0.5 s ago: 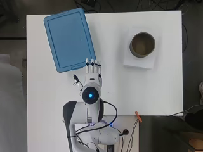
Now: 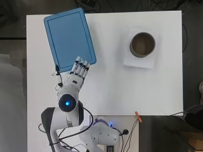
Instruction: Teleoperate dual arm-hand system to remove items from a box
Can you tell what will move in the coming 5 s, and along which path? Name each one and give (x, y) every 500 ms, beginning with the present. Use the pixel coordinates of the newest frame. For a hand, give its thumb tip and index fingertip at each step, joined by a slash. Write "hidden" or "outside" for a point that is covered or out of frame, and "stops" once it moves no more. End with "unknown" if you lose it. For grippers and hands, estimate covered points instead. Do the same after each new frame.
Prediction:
blue plastic lid: (70, 40) (70, 40) (70, 40) (70, 40) (70, 40) (70, 40) (68, 37) (59, 32) (43, 30) (38, 51) (41, 86)
white five-fingered robot hand: (57, 66)/(79, 57) (65, 68)/(82, 55) (73, 69)/(85, 52) (72, 74)/(81, 55) (71, 75)/(77, 56) (71, 73)/(76, 55) (68, 68)/(70, 54) (58, 58)/(56, 47) (40, 49)/(35, 40) (35, 63)/(28, 57) (39, 94)/(30, 92)

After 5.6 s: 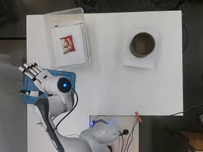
red and white snack packet: (68, 44) (68, 44) (68, 44) (68, 44) (68, 44) (68, 44) hidden (82, 39) (124, 32) (136, 43) hidden
white five-fingered robot hand: (21, 92)/(19, 67) (47, 61)/(51, 41) (51, 58)/(55, 40) (55, 55)/(58, 38) (59, 52)/(62, 36) (62, 49)/(67, 35) (68, 46)/(71, 38) (80, 41)/(81, 34) (122, 36)/(126, 29) (134, 47)/(142, 41) (136, 41)/(152, 37)

